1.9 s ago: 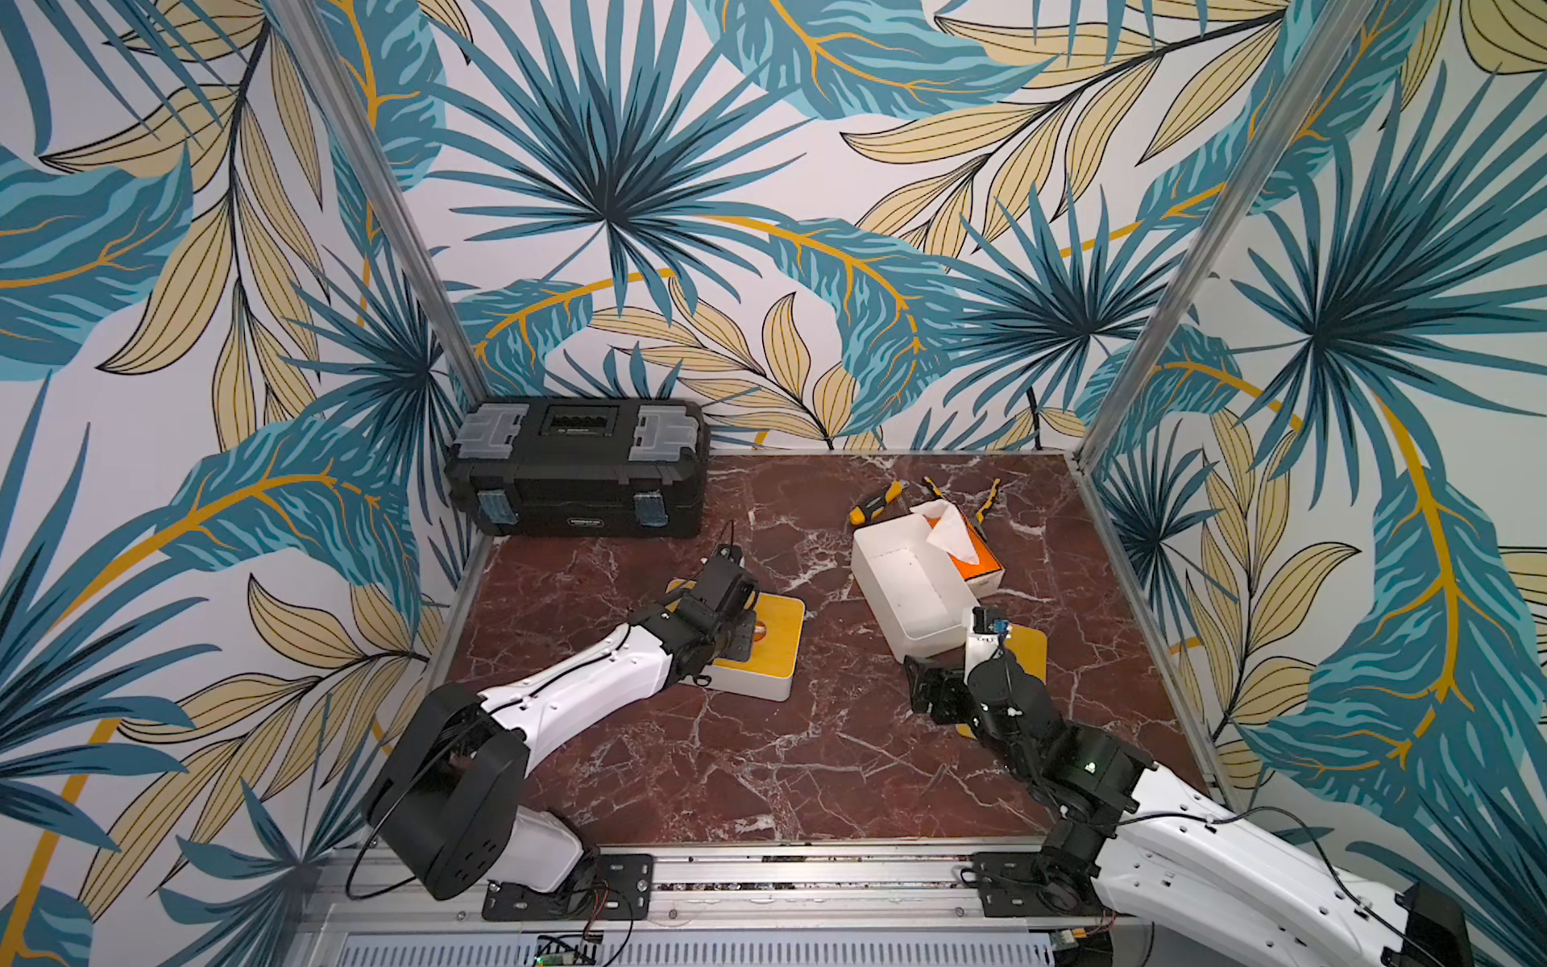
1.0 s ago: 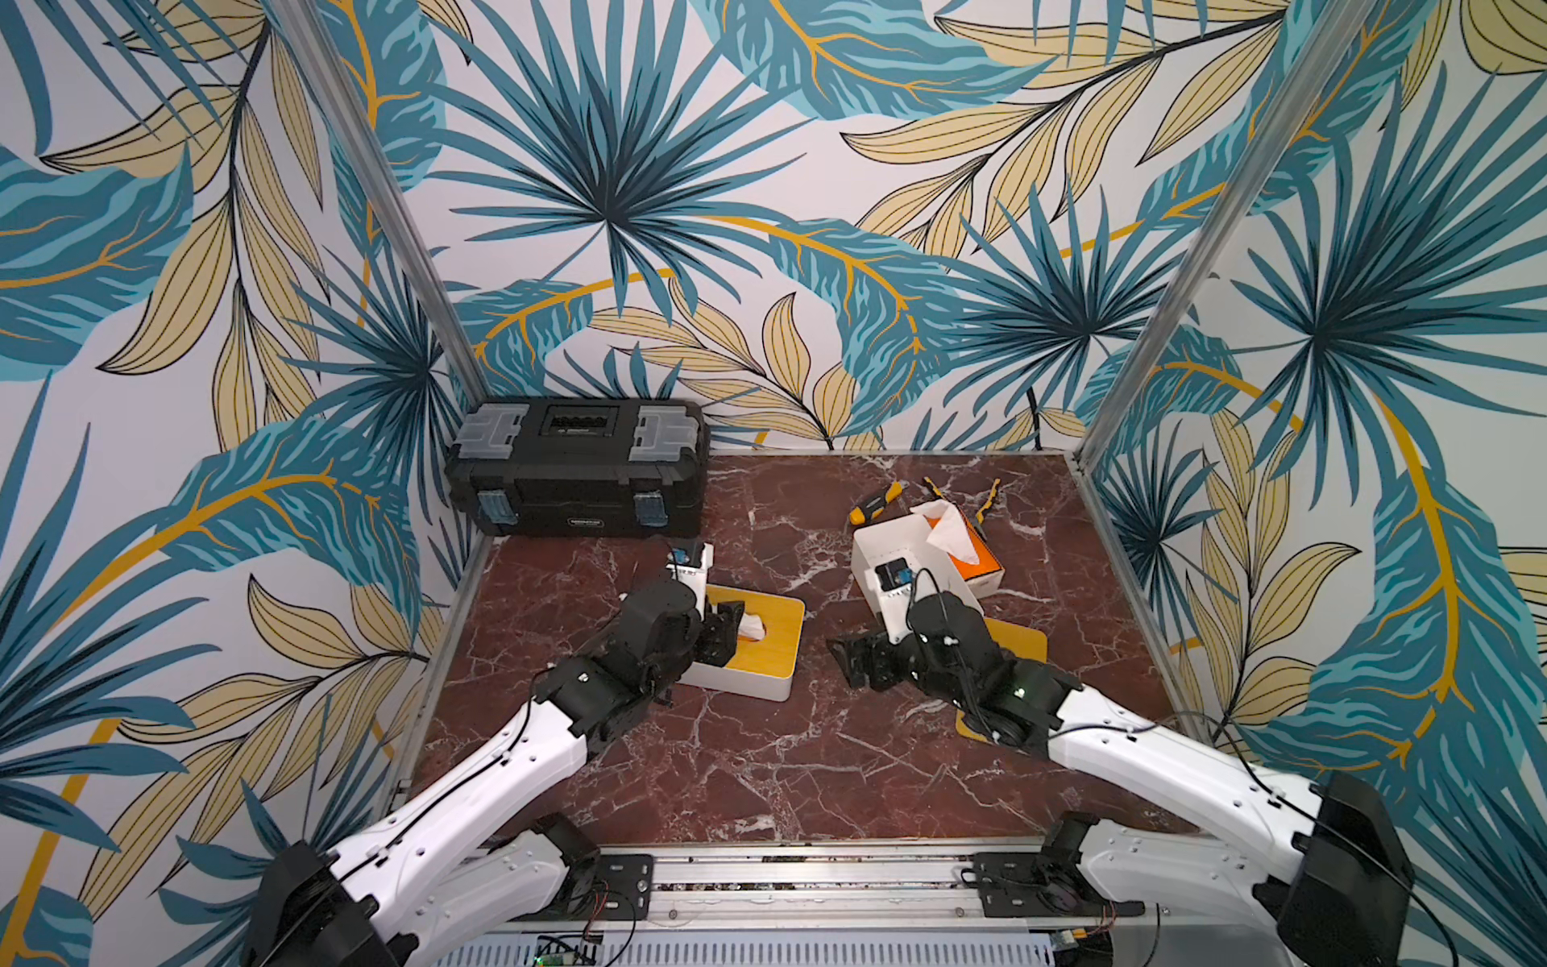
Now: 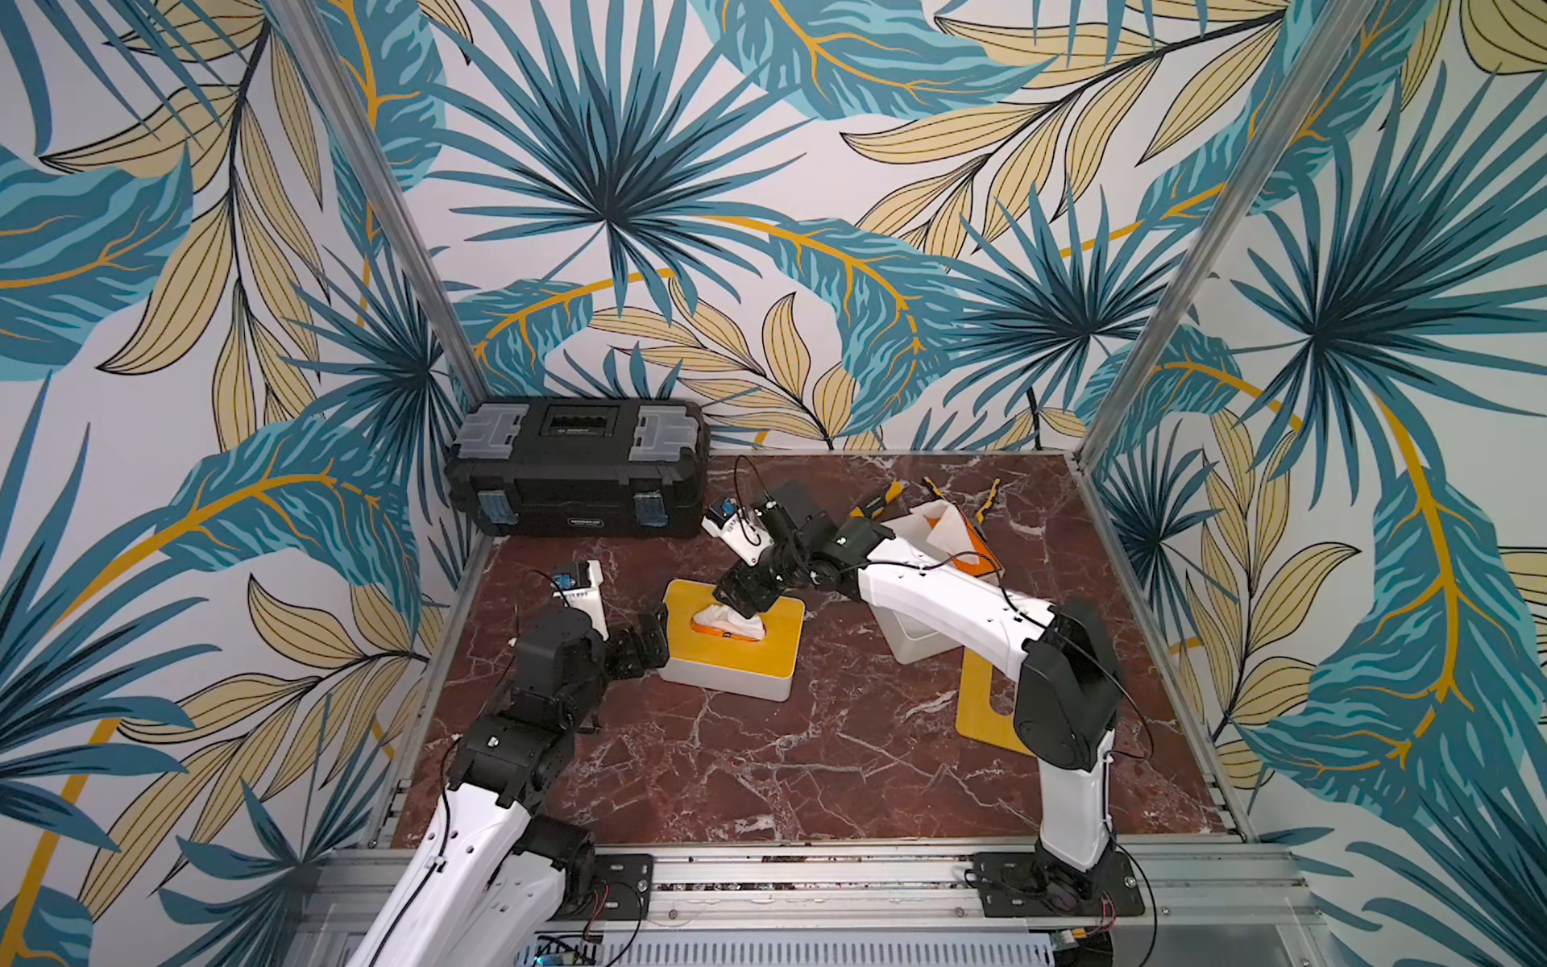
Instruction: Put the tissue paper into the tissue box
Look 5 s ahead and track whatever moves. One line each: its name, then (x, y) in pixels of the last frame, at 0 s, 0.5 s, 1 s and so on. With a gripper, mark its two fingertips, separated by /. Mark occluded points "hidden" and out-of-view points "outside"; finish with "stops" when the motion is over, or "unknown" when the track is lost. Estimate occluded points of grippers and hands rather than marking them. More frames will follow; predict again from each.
left gripper: (662, 665)/(662, 607) (666, 667)/(667, 609) (667, 667)/(670, 609) (667, 667)/(670, 609) (667, 669)/(670, 611) (667, 670)/(670, 612) (663, 670)/(666, 612) (662, 673)/(664, 613) (664, 670)/(664, 614) (670, 649)/(675, 600) (681, 630)/(693, 587)
right gripper: (742, 619)/(715, 592) (744, 626)/(717, 604) (740, 637)/(714, 621) (728, 662)/(701, 650) (738, 650)/(703, 626) (740, 650)/(703, 623) (740, 650)/(703, 624) (743, 645)/(709, 617) (758, 653)/(721, 621) (801, 711)/(762, 678) (792, 720)/(761, 688)

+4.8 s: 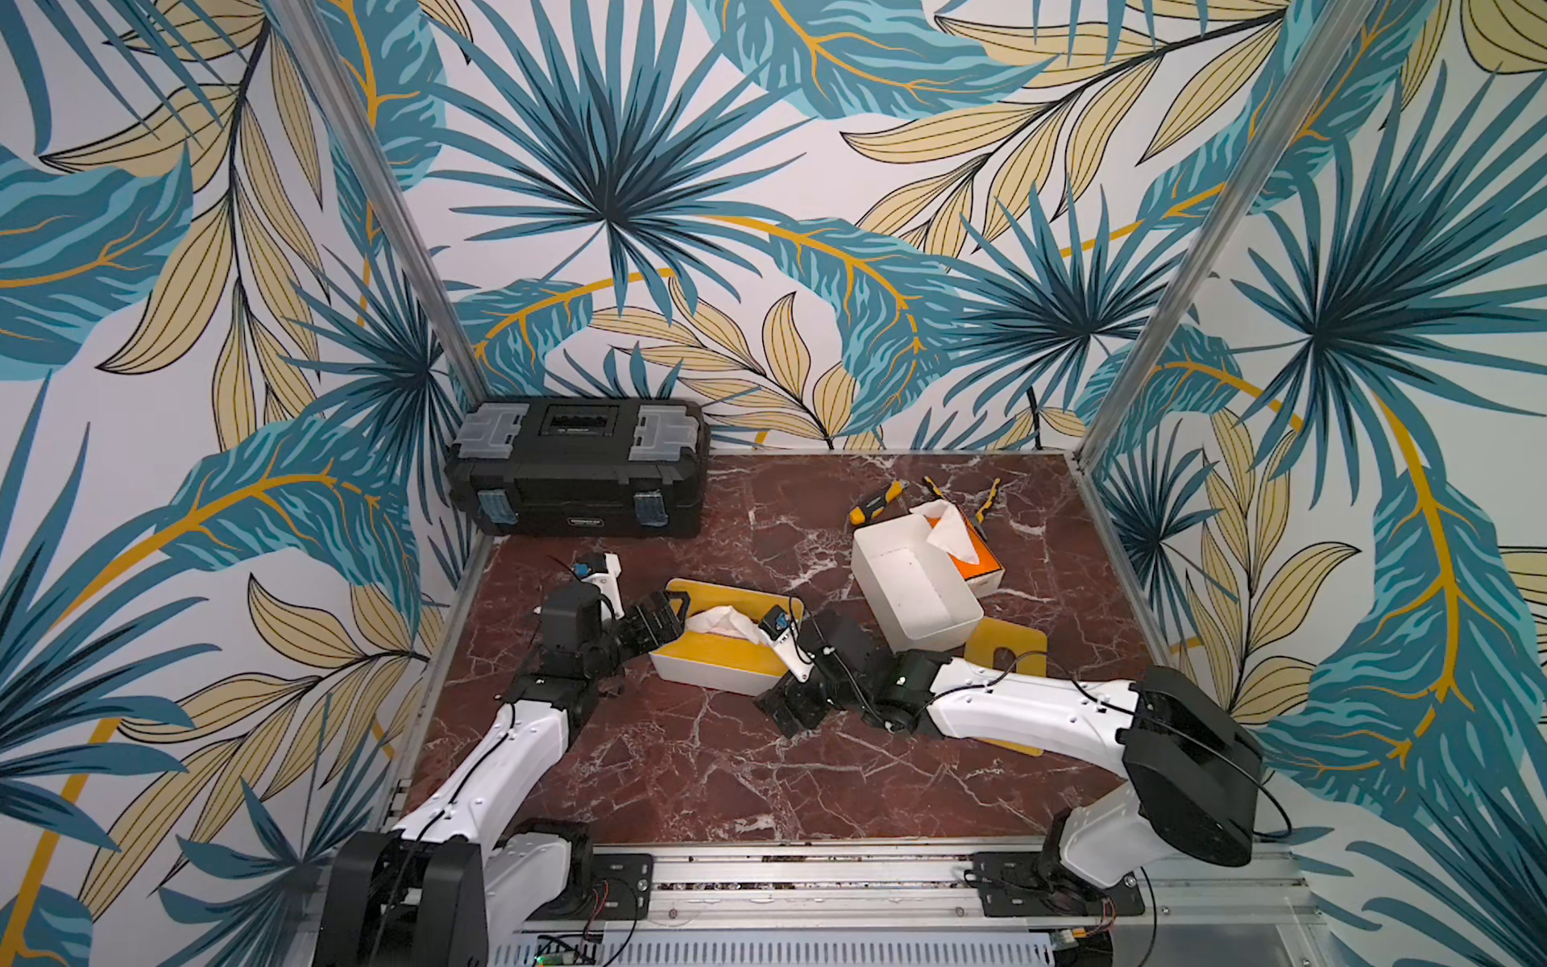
white tissue box with yellow lid: (725, 638) (740, 612) (754, 585) (769, 558) (782, 561) stops
open white box: (914, 587) (914, 587) (914, 587) (914, 587) (916, 589) (919, 592) (921, 589) (883, 589) (799, 617) (765, 643) (766, 624)
left gripper: (672, 638)/(684, 595) (694, 617)/(707, 575) (716, 596)/(731, 556) (737, 575)/(754, 537) (715, 580)/(724, 532) (677, 630)/(694, 571) (655, 674)/(673, 609) (646, 694)/(662, 626) (639, 700)/(653, 629) (632, 701)/(643, 629) (628, 701)/(638, 629)
right gripper: (790, 735)/(757, 703) (795, 698)/(768, 664) (800, 661)/(779, 625) (805, 624)/(790, 585) (853, 602)/(837, 560) (870, 594)/(856, 553) (874, 593)/(860, 554) (859, 607)/(841, 565) (805, 661)/(775, 629) (774, 690)/(739, 675) (776, 667)/(742, 653)

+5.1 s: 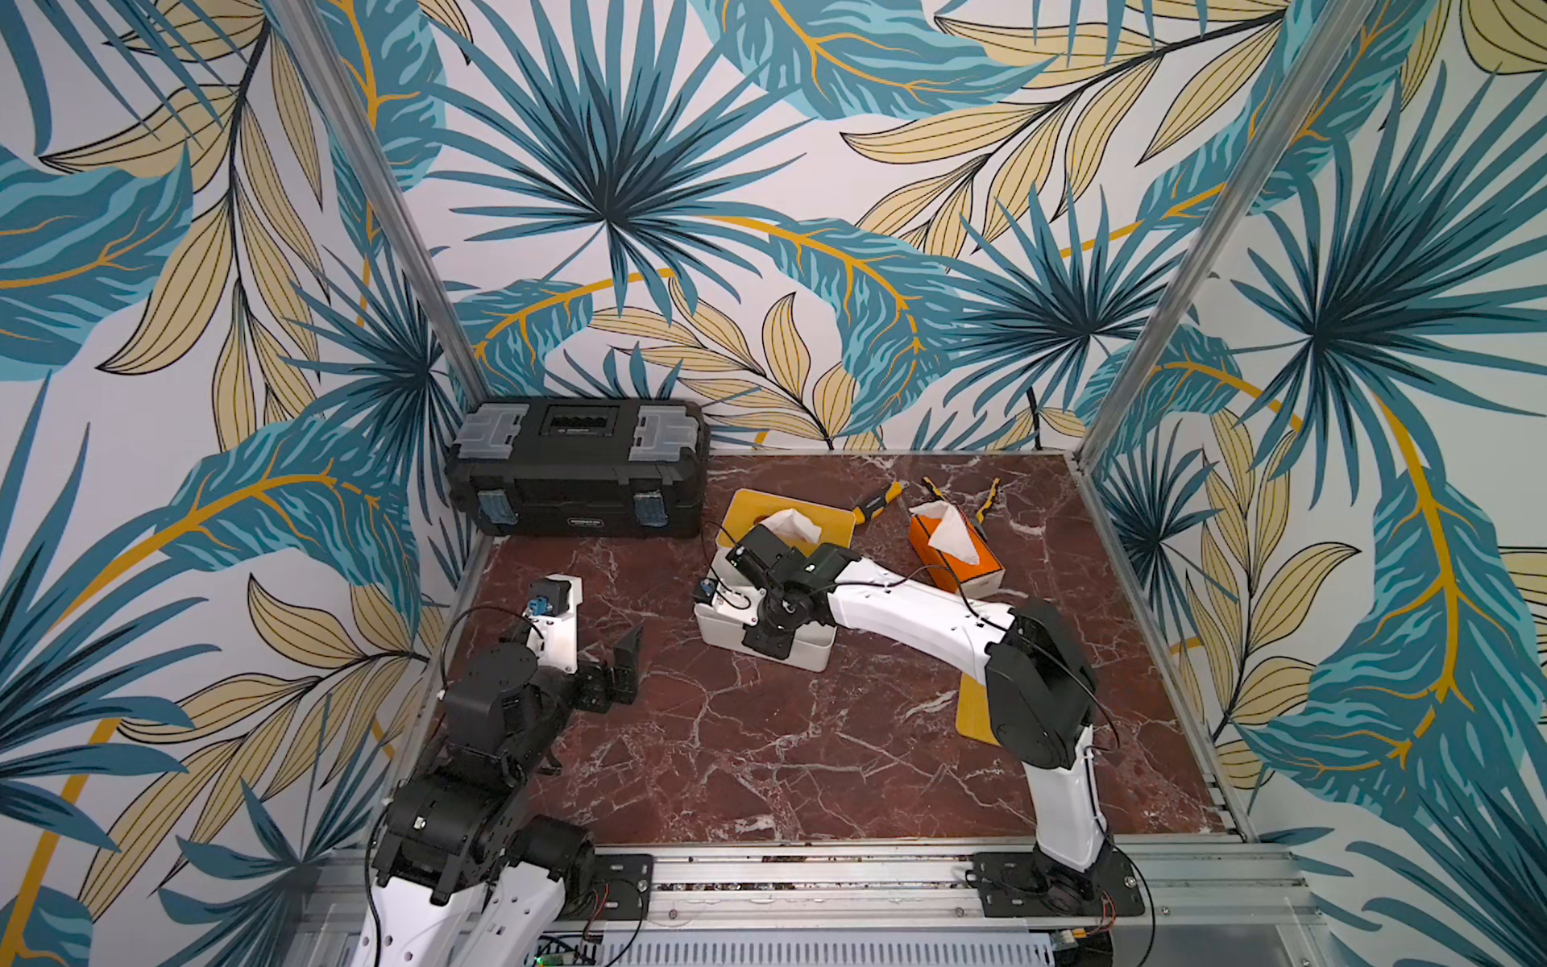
right gripper: (778, 660)/(745, 643) (777, 671)/(741, 657) (778, 679)/(740, 662) (904, 607)/(877, 563) (925, 566)/(906, 529) (937, 547)/(921, 515) stops

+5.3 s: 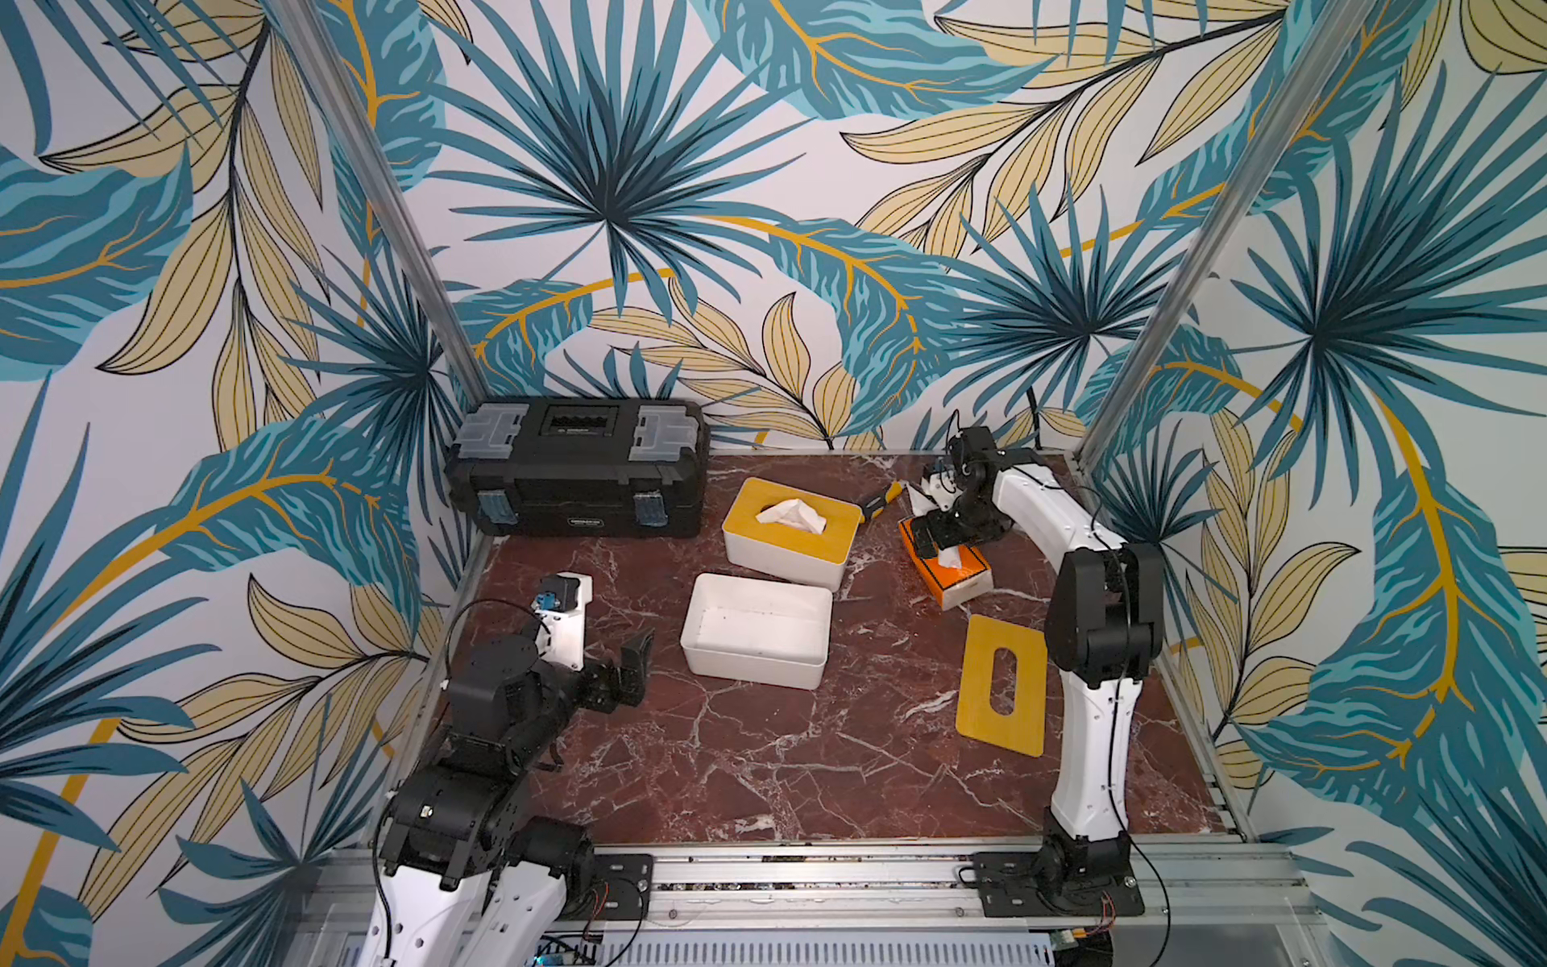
orange tissue pack: (945, 561) (933, 568) (931, 573) (928, 573) (928, 573) (928, 574) (928, 577) (926, 577) (923, 557) (845, 543) (773, 580)
right gripper: (926, 558)/(911, 525) (916, 563)/(904, 529) (914, 558)/(904, 527) (910, 567)/(898, 532) (910, 573)/(892, 537) (909, 580)/(890, 545) (906, 587)/(888, 553) (905, 590)/(890, 555) (909, 575)/(896, 540) (849, 575)/(827, 544) (787, 611)/(755, 589)

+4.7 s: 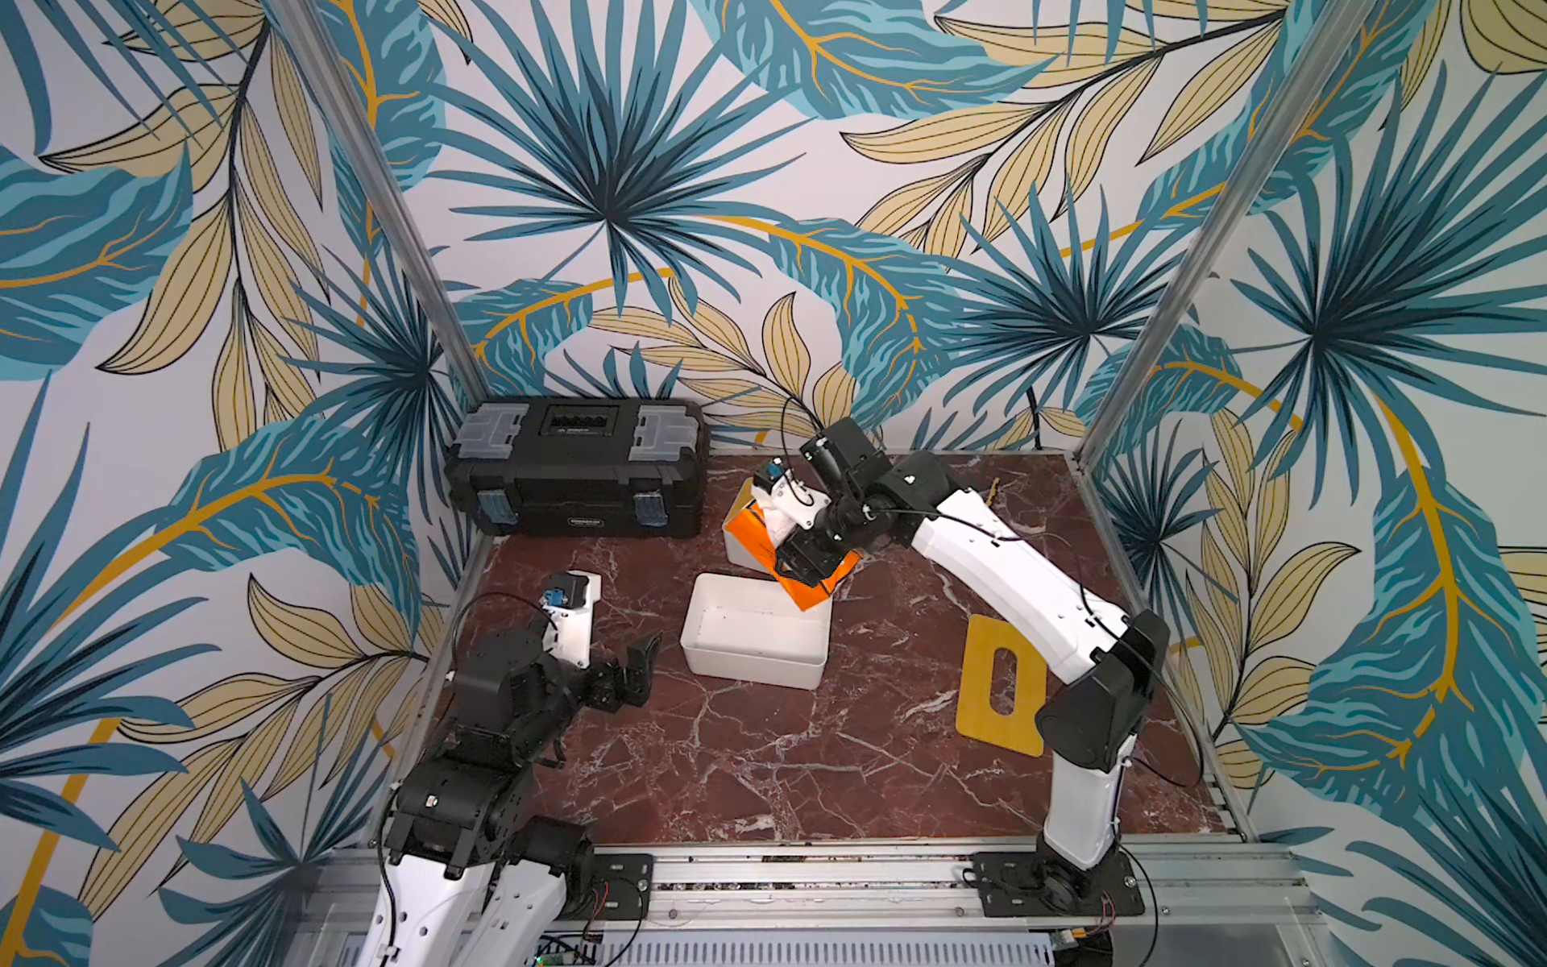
orange tissue pack: (793, 546) (759, 602) (753, 624) (756, 640) (761, 638) stops
right gripper: (807, 585)/(778, 556) (773, 629)/(740, 612) (770, 653)/(734, 640) (773, 671)/(735, 659) (780, 654)/(737, 637) (781, 641)/(735, 621) (766, 632)/(722, 613) (776, 644)/(735, 626) (782, 643)/(739, 629) (790, 626)/(752, 607) (867, 635)/(851, 594)

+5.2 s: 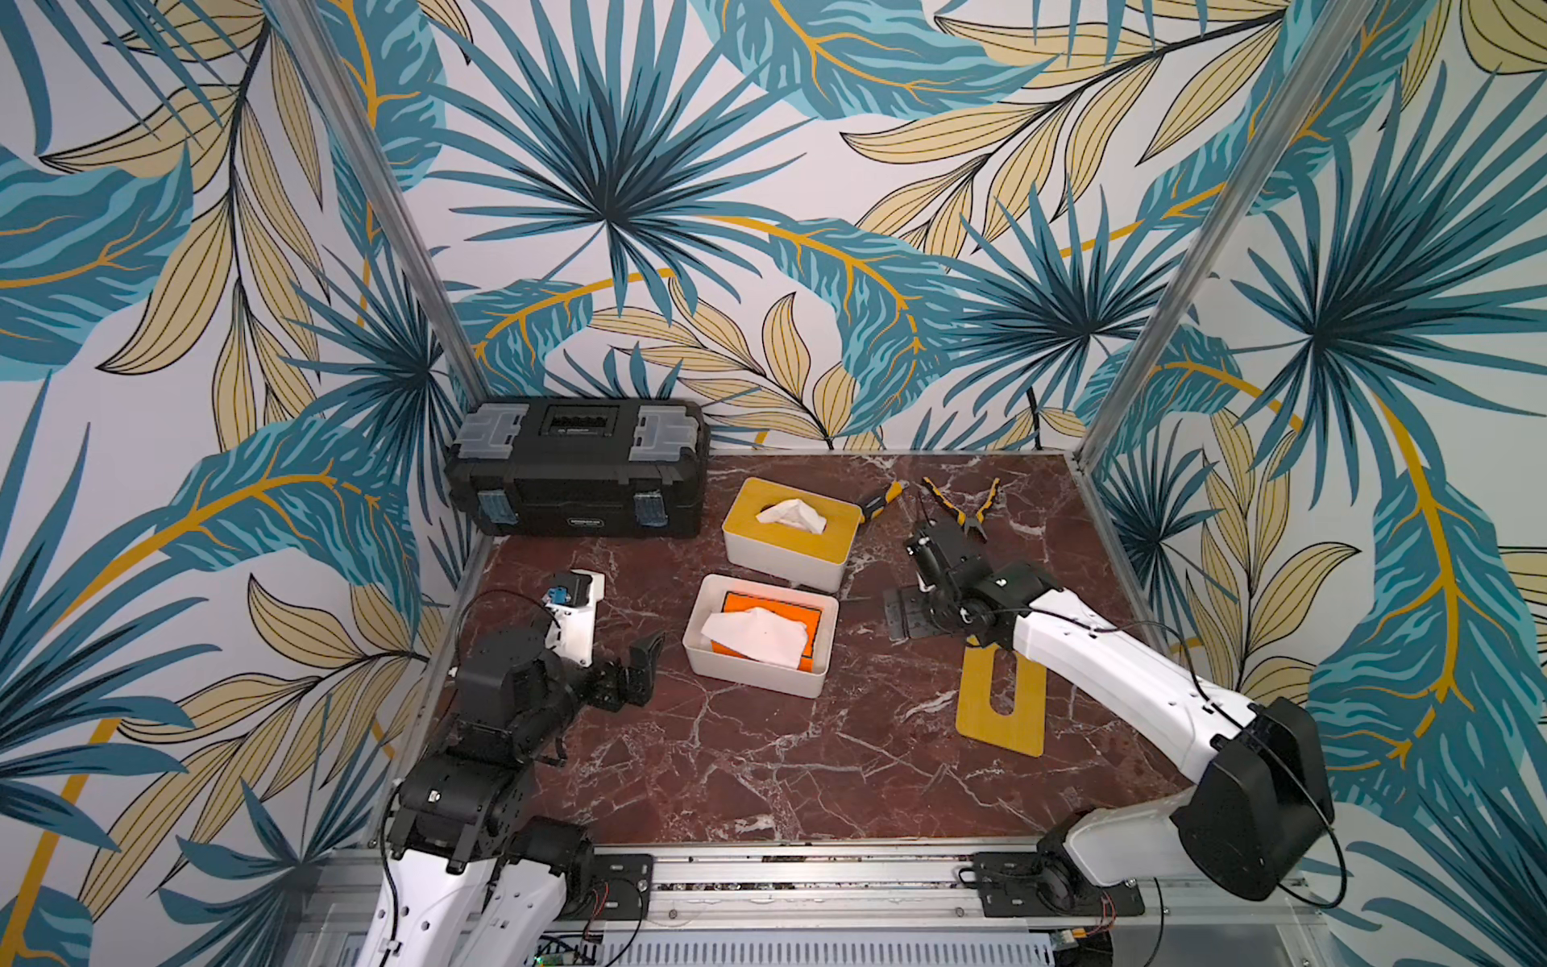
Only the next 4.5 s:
yellow slotted lid: (1003, 684) (1003, 684) (1003, 684) (1003, 684) (989, 691) (934, 671) (915, 662) stops
left gripper: (645, 703)/(662, 638) (708, 696)/(737, 636) (803, 711)/(834, 655) (797, 703)/(830, 644) (786, 703)/(818, 641) (774, 703)/(808, 635) (771, 703)/(805, 633) (768, 703)/(802, 633) (761, 705)/(795, 634) (754, 706)/(788, 636)
right gripper: (892, 638)/(885, 590) (952, 665)/(960, 621) (943, 670)/(955, 631) (945, 668)/(957, 629) (933, 676)/(943, 636) (887, 663)/(897, 624) (868, 649)/(879, 613) (863, 639)/(875, 605) stops

